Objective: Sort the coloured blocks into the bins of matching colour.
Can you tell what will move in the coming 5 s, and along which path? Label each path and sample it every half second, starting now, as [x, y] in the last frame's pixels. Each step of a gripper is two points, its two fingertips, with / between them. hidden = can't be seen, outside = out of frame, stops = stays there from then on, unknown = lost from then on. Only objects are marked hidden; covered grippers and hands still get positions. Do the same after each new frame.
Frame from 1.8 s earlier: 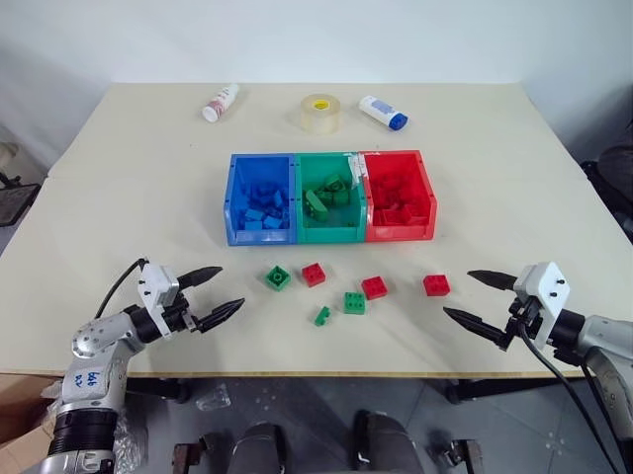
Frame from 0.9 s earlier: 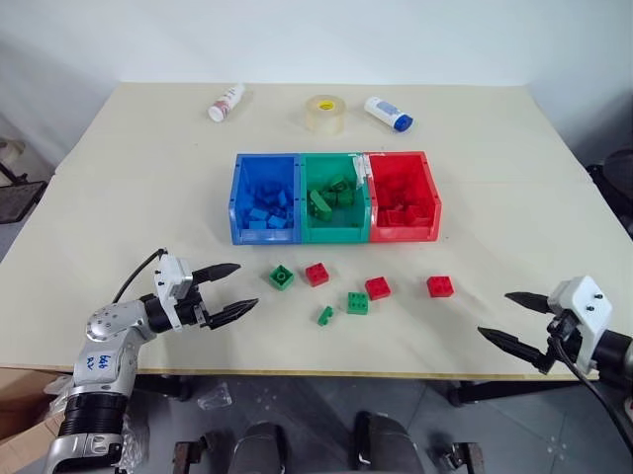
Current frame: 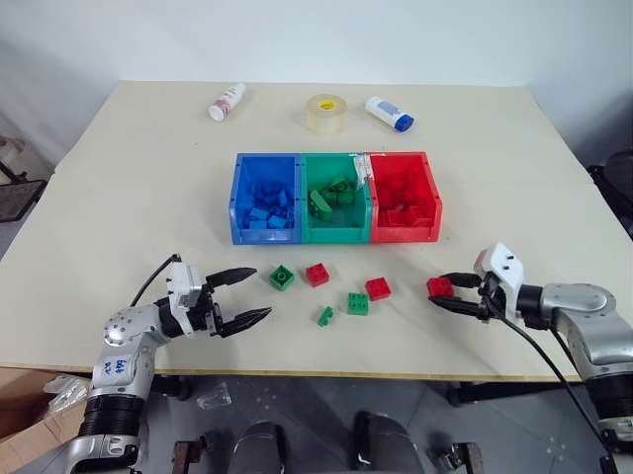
red square block: [440, 287] [412, 208] [399, 205] [386, 202] [383, 201] [383, 201] [384, 200] [388, 199] [383, 199] stops
red square block: [378, 288] [375, 288] [372, 288] [369, 287] [375, 264] [386, 226] [399, 199] [405, 201] [401, 200] stops
green square block: [358, 303] [355, 303] [352, 303] [350, 302] [349, 302] [349, 302] [350, 303] [353, 303] [349, 302] [348, 287] [345, 265]
left gripper: [257, 271]/[272, 309] [266, 275]/[279, 314] [270, 276]/[281, 317] [273, 278]/[283, 319] [274, 277]/[283, 319] [275, 276]/[285, 319] [276, 274]/[288, 316] [279, 274]/[289, 316] [277, 278]/[285, 320] stops
right gripper: [439, 276]/[427, 298] [419, 203]/[399, 221] [427, 244]/[409, 271] [435, 285]/[420, 321] [428, 266]/[412, 298] [413, 224]/[395, 248] [404, 180]/[381, 200] [403, 222]/[382, 256] [423, 288]/[413, 329] [384, 276]/[374, 305] [347, 255]/[336, 274]

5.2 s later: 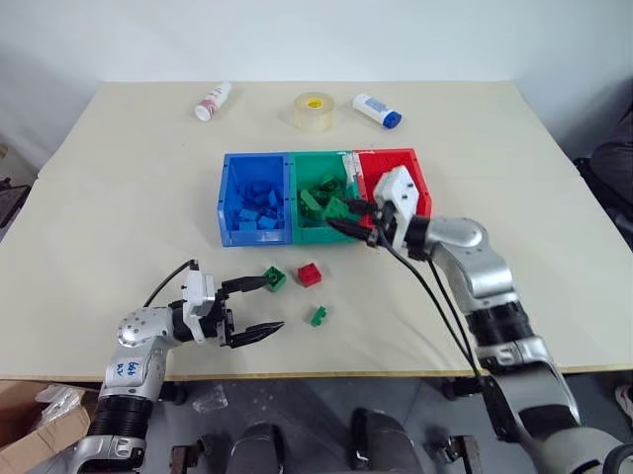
narrow green block: [318, 316] [319, 317] [319, 317] [319, 316] [318, 316] [315, 319] [319, 233] [321, 199] [318, 198] [322, 198] [325, 198]
left gripper: [273, 280]/[285, 324] [274, 278]/[287, 322] [271, 279]/[281, 323] [269, 279]/[280, 324] [261, 284]/[270, 333] [254, 291]/[263, 342] [254, 291]/[263, 342] [254, 285]/[263, 335] [252, 286]/[262, 335] [275, 276]/[285, 318] [298, 266]/[309, 302]
right gripper: [343, 201]/[325, 220] [334, 184]/[314, 220] [408, 286]/[401, 332] [375, 295]/[372, 341] [327, 291]/[324, 334] [310, 309]/[310, 330] [319, 222]/[311, 243] [323, 199]/[311, 238] [393, 283]/[389, 328] [399, 279]/[392, 323] [406, 274]/[395, 318]

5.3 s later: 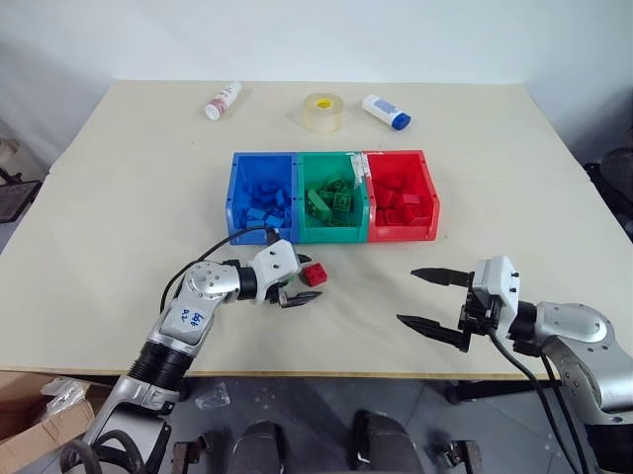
red square block: [315, 275] [340, 261] [388, 200] [396, 198] [392, 198] [391, 199] [390, 199] [391, 199] [396, 199] [390, 198] [385, 199]
green square block: [284, 275] hidden [302, 268] [304, 268] [299, 268] [298, 268] [298, 267] [304, 264] [324, 210] [328, 217] [324, 219]
left gripper: [312, 260]/[322, 292] [337, 250]/[345, 271] [382, 192]/[394, 212] [393, 161]/[422, 196] [297, 222]/[318, 261] [258, 254]/[276, 295] [278, 258]/[295, 296] [305, 254]/[316, 281] [322, 200]/[338, 221] [323, 172]/[342, 206] [238, 234]/[252, 273]
right gripper: [410, 272]/[397, 315] [419, 270]/[402, 312] [446, 249]/[421, 286] [448, 241]/[418, 278] [424, 247]/[407, 288] [411, 247]/[401, 289] [412, 252]/[402, 294] [417, 258]/[405, 299] [425, 258]/[409, 298] [424, 249]/[409, 290] [427, 240]/[419, 282]

